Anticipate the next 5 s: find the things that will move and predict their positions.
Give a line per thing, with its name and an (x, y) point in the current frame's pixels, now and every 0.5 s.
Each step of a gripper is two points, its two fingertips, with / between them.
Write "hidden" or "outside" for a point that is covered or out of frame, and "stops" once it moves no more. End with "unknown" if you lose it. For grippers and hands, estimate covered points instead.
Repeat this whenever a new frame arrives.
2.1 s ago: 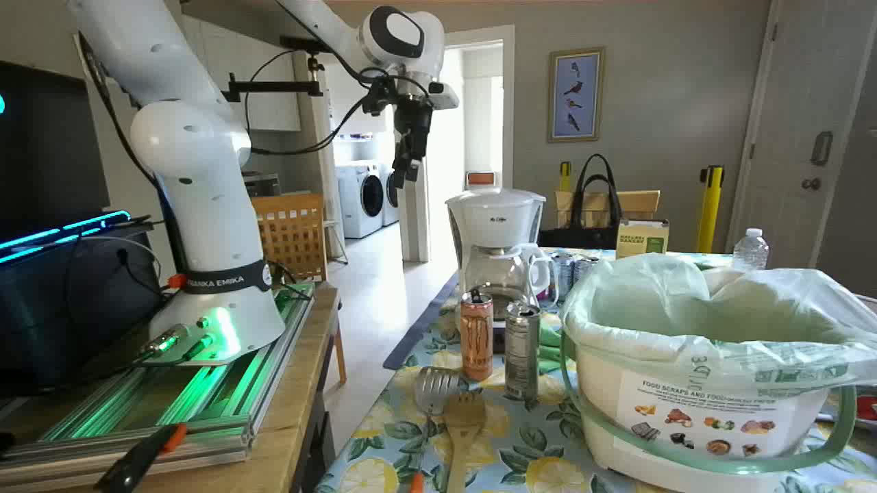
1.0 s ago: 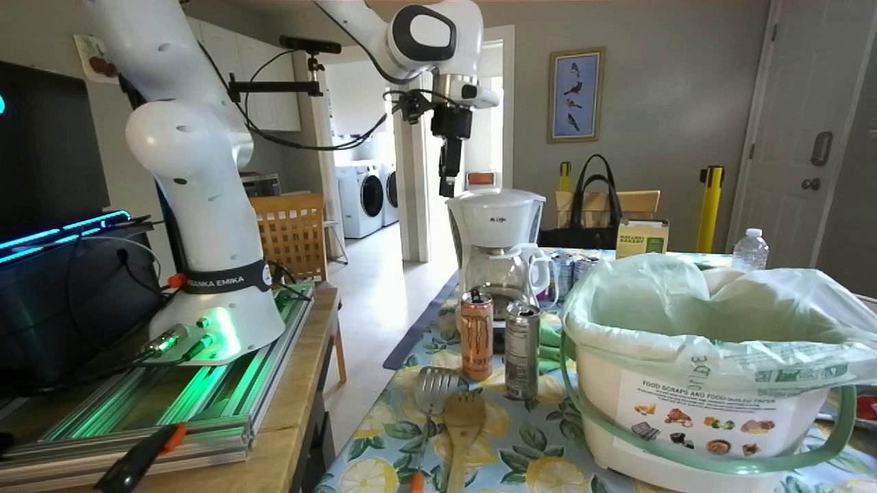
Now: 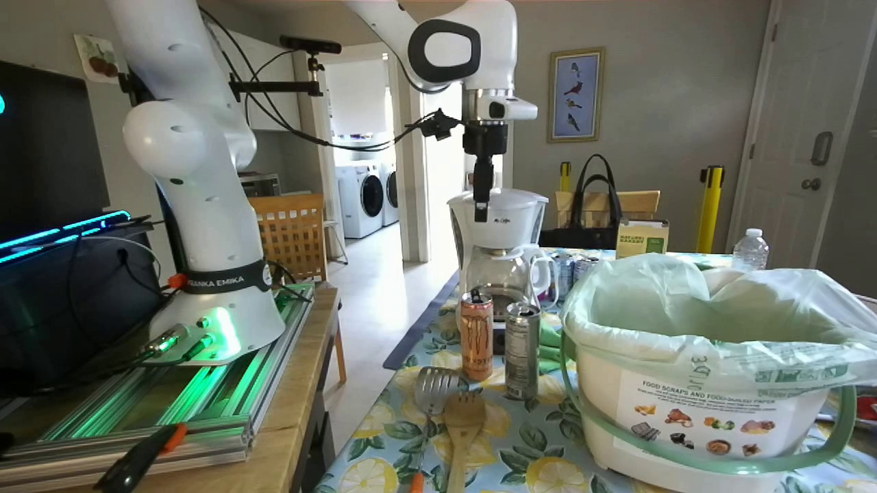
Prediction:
silver drink can: (521, 351) (521, 351) (521, 351) (521, 351) (521, 351) (521, 351) (523, 351) (524, 338) (518, 301) (518, 258) (524, 216)
gripper: (482, 221)/(484, 210) (475, 220)/(487, 207) (483, 241)/(503, 225) (501, 271)/(519, 252) (510, 296)/(522, 277) (518, 317)/(527, 297) (529, 330)/(534, 316) (533, 328)/(538, 314) (523, 283)/(530, 271) (524, 237)/(532, 228) (519, 182)/(533, 176)

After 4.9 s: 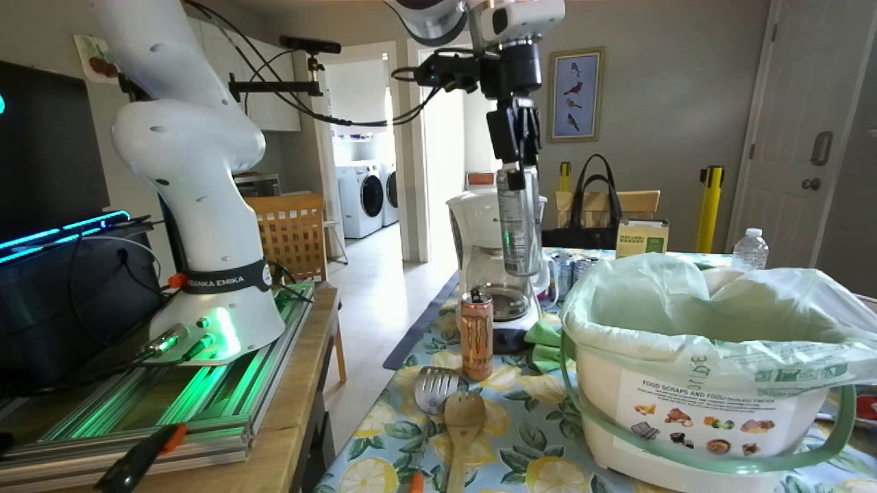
silver drink can: (519, 219) (557, 197) (594, 175) (618, 219) (641, 273) (655, 319) (636, 331) stops
gripper: (520, 190)/(533, 184) (531, 144)/(550, 138) (583, 130)/(603, 123) (643, 167)/(661, 154) (676, 206)/(694, 189) (674, 215)/(699, 191) (650, 190)/(675, 166) (544, 209)/(573, 195) (505, 248)/(532, 242) (527, 277)/(550, 267) (555, 304)/(570, 293)

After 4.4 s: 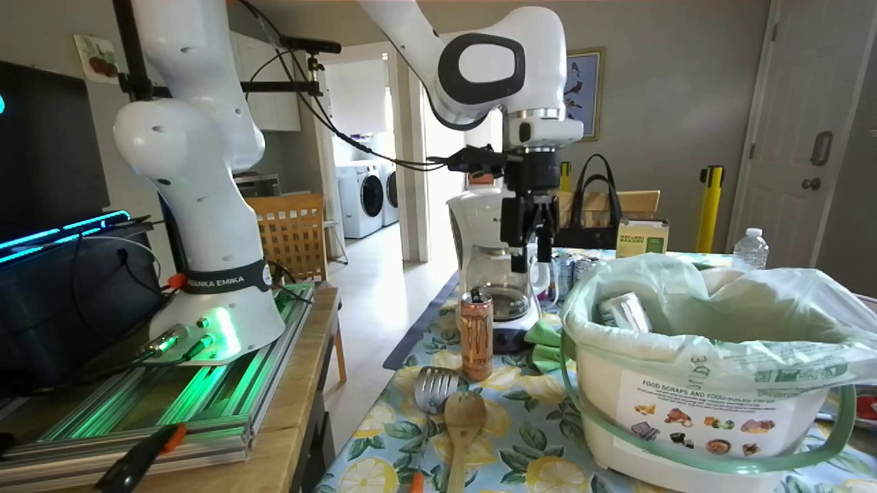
silver drink can: (633, 333) (633, 333) (633, 333) (635, 331) (639, 329) (640, 324) (641, 322) (643, 322) (644, 320) (650, 319) (655, 319)
green bin lid: hidden hidden hidden hidden (663, 292) (666, 285) (669, 281) (671, 279) (674, 278) stops
gripper: (521, 271)/(544, 262) (549, 301)/(567, 289) (574, 308)/(578, 304) (581, 312)/(581, 312) (591, 311)/(591, 310) (599, 297)/(599, 296) (606, 287)/(606, 287) (610, 289)/(610, 289) (604, 293)/(615, 280) (601, 285)/(621, 261) (611, 282)/(626, 261)

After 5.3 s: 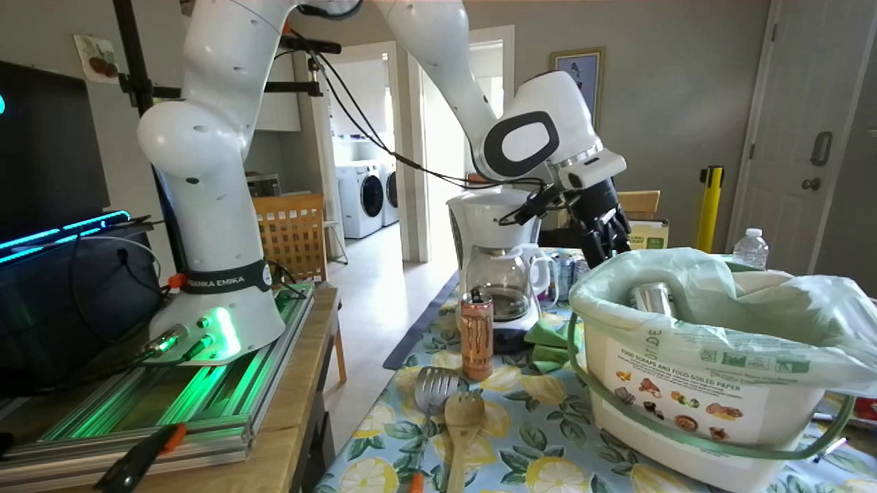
silver drink can: (658, 319) (654, 328) (651, 337) (648, 345) (648, 346) (648, 346) (648, 346) (648, 346) (646, 342) (643, 335) (638, 328)
white food scraps bin with green liner: (713, 368) (719, 376) (725, 383) (731, 390) (732, 392) (732, 392) (732, 392) (732, 392) (728, 385) (722, 378) (716, 369)
gripper: (615, 283)/(628, 262) (614, 285)/(626, 265) (602, 306)/(616, 285) (583, 338)/(604, 316) (574, 329)/(590, 309) (580, 325)/(587, 315) (583, 329)/(589, 321) (586, 328)/(588, 325) (587, 321)/(589, 318) (587, 313)/(589, 310) (581, 300)/(584, 296)

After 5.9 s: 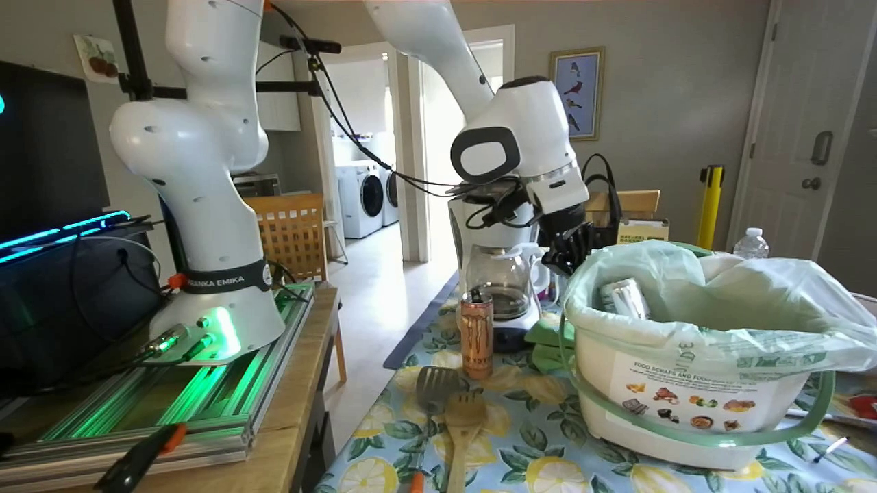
white food scraps bin with green liner: (704, 355) (708, 360) (712, 366) (715, 371) (707, 362) stops
green bin lid: (647, 274) (642, 285) (637, 296) (632, 305) (629, 285) (630, 280) (634, 276) (638, 272) (641, 269) stops
gripper: (578, 287)/(581, 283) (570, 301)/(574, 297) (566, 311)/(570, 307) (568, 299)/(572, 296) (562, 283)/(567, 279) (555, 283)/(560, 280) (555, 276)/(561, 273) (561, 266)/(566, 263) (563, 262)/(569, 258) (565, 258)/(571, 255) (559, 252)/(565, 249)

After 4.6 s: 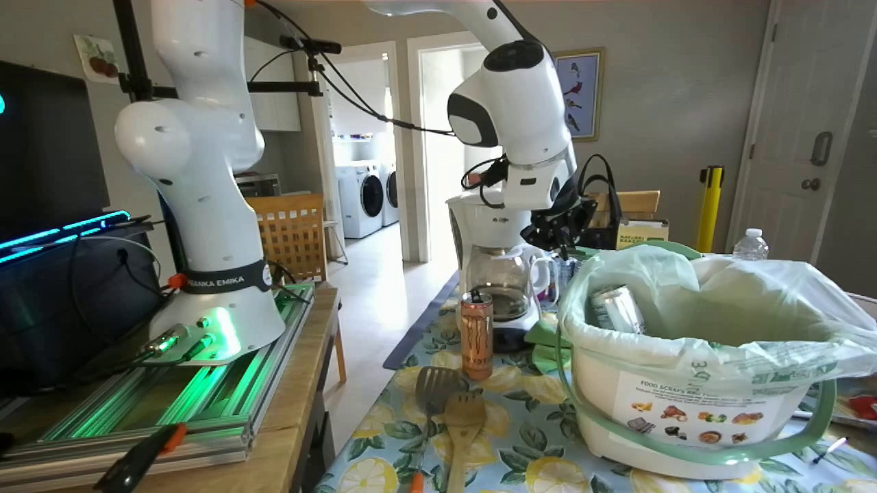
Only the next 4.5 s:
silver drink can: (625, 323) (622, 319) (618, 316) (613, 315) (609, 315) (609, 316) stops
white food scraps bin with green liner: (706, 362) (701, 358) (697, 355) (690, 354) (686, 354) (685, 355) stops
green bin lid: (640, 267) (635, 263) (632, 259) (633, 254) (635, 249) (637, 242) (636, 237) (634, 232) (632, 228) (630, 224)
gripper: (564, 258)/(570, 254) (559, 251)/(565, 248) (562, 246)/(568, 243) (560, 242)/(566, 239) (560, 237)/(566, 234) (560, 232)/(567, 229) (558, 227)/(565, 225) (559, 223)/(565, 221) (553, 223)/(560, 221) (551, 220)/(558, 219)

